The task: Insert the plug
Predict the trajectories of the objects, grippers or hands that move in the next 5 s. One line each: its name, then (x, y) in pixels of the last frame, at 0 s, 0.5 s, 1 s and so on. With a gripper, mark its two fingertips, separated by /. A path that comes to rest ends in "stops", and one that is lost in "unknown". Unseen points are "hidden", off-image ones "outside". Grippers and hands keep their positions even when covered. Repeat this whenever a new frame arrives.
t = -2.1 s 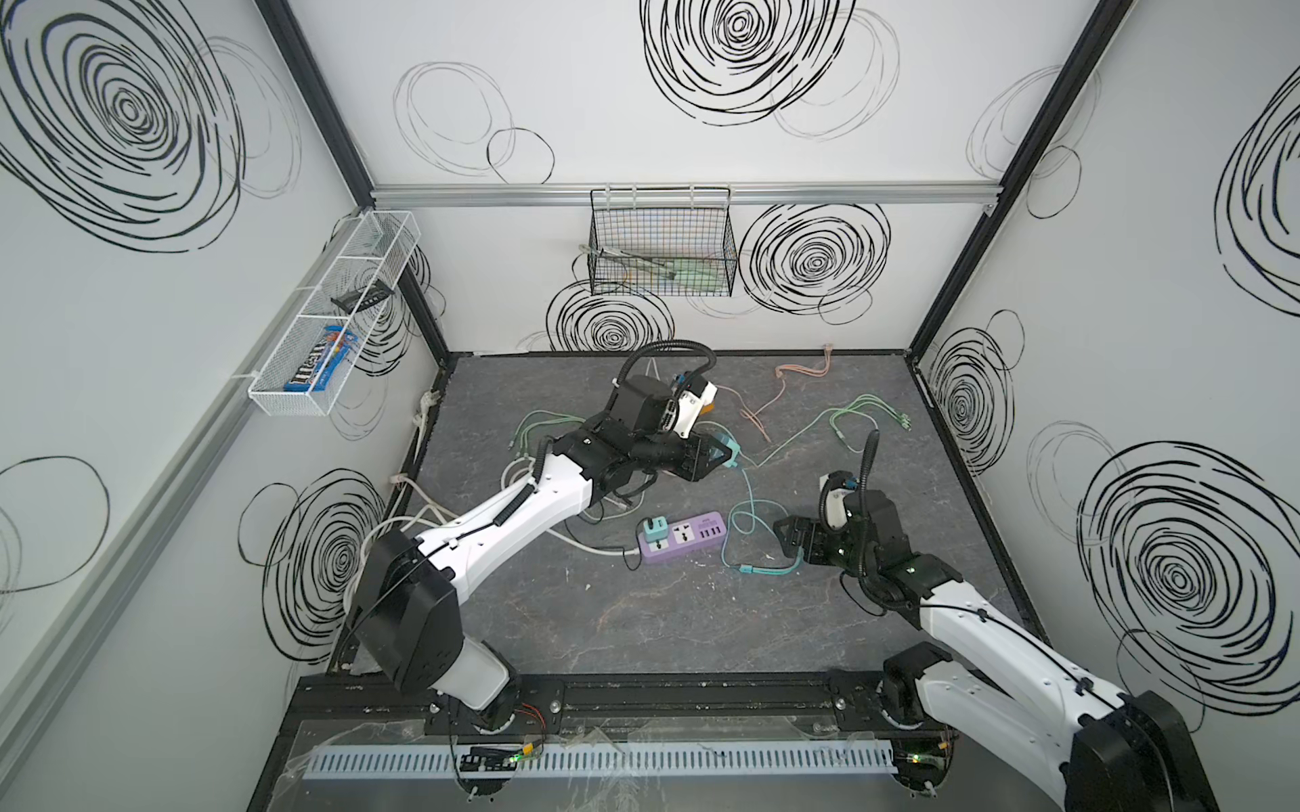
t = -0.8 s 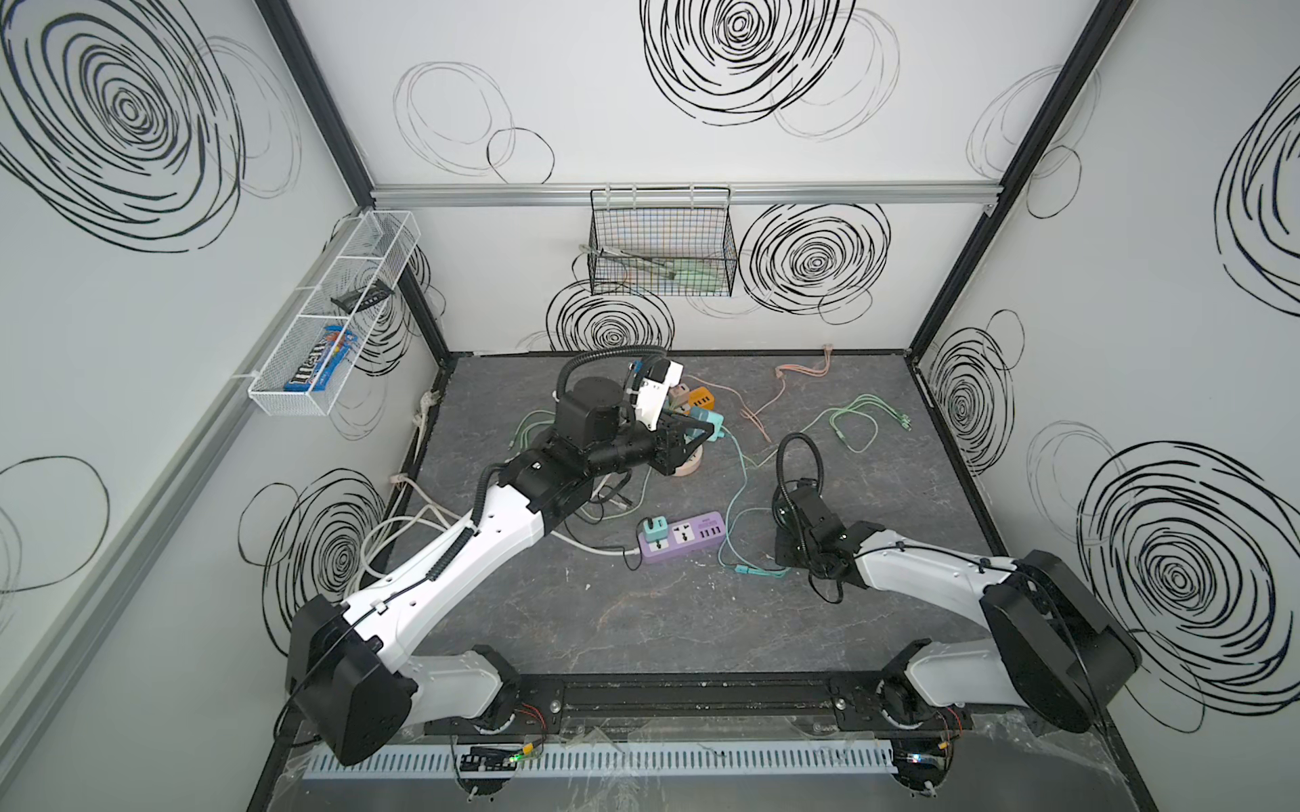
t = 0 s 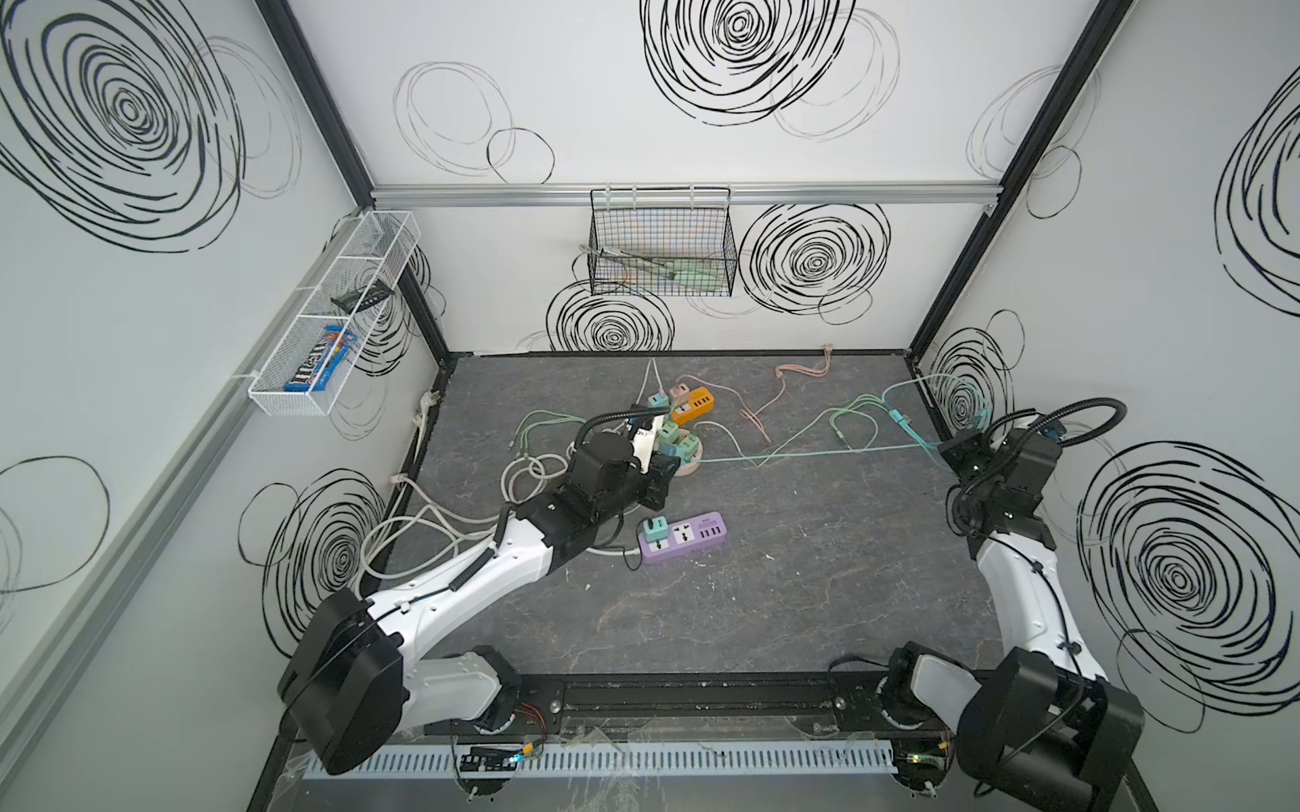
teal plug adapter: (666, 457) (723, 461) (734, 445) (745, 429) (752, 425) (755, 429) (756, 432) (757, 435) (755, 438) (747, 451) (725, 481)
teal charging cable: (833, 432) (843, 473) (843, 470) (843, 468) (843, 468) (843, 471) (843, 473) (843, 473) (843, 473) (839, 479) (830, 486)
left gripper: (676, 459)/(662, 465) (731, 465)/(717, 459) (740, 445)/(729, 449) (748, 426)/(741, 438) (754, 422)/(747, 437) (758, 427)/(750, 441) (761, 430)/(753, 444) (756, 429)/(751, 443) (703, 419)/(699, 440) (637, 423)/(634, 450) (594, 439)/(593, 467)
right gripper: (936, 449)/(947, 441) (926, 434)/(945, 416) (865, 439)/(876, 436) (804, 443)/(807, 455) (774, 432)/(775, 448) (766, 424)/(769, 438) (761, 426)/(765, 438) (764, 429)/(767, 441) (763, 432)/(763, 446) (755, 444)/(753, 457) (734, 473)/(730, 489)

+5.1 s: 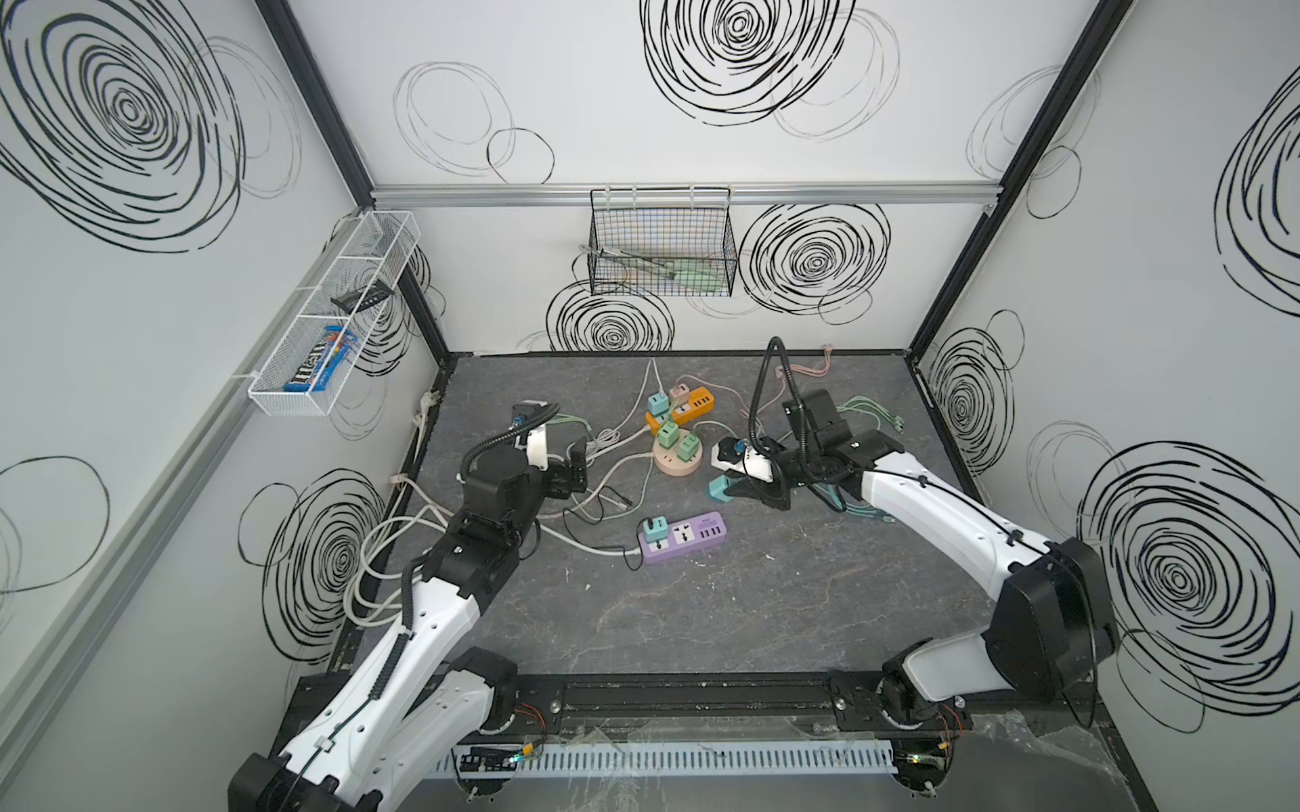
teal plug adapter: (721, 487) (705, 512) (689, 522) (685, 523) (682, 525) (679, 526) (675, 527) (672, 528) hidden hidden (679, 528)
teal charging cable: (829, 487) (817, 489) (798, 489) (794, 489) stops
right gripper: (729, 479)/(725, 495) (709, 505)/(713, 520) (689, 514)/(693, 530) (684, 515)/(688, 532) (680, 517)/(684, 535) (677, 518)/(681, 536) (672, 519)/(677, 537) (670, 520)/(674, 538) (669, 523)/(673, 541) (672, 525)/(676, 544) (689, 526)/(695, 546)

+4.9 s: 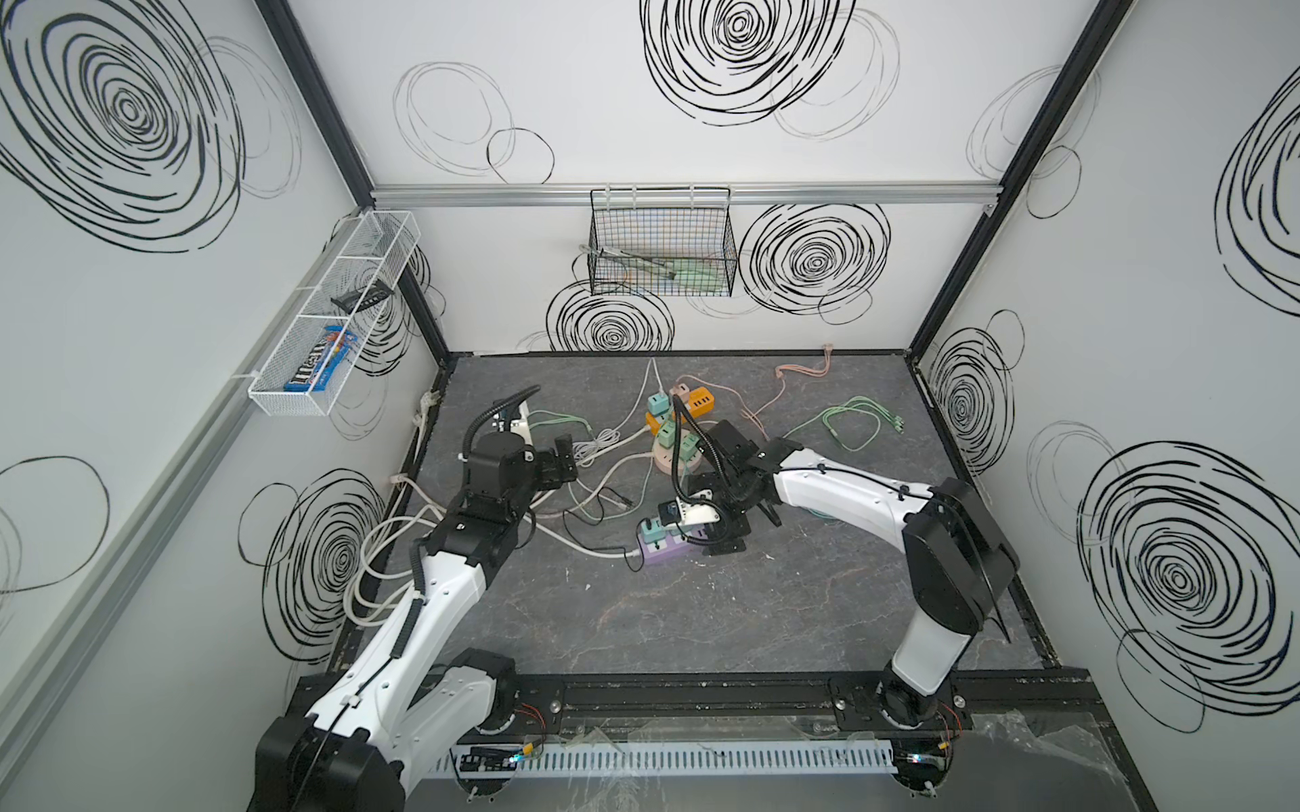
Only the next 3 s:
left gripper: (571, 436)/(575, 463) (611, 457)/(615, 483) (611, 458)/(614, 482) (545, 466)/(556, 477) (479, 475)/(499, 472) (473, 470)/(498, 464) (479, 476)/(507, 470)
right gripper: (685, 524)/(691, 542) (701, 534)/(709, 556) (730, 553)/(739, 576) (783, 516)/(796, 524) (835, 479)/(854, 473) (846, 487)/(862, 469) (841, 486)/(853, 463)

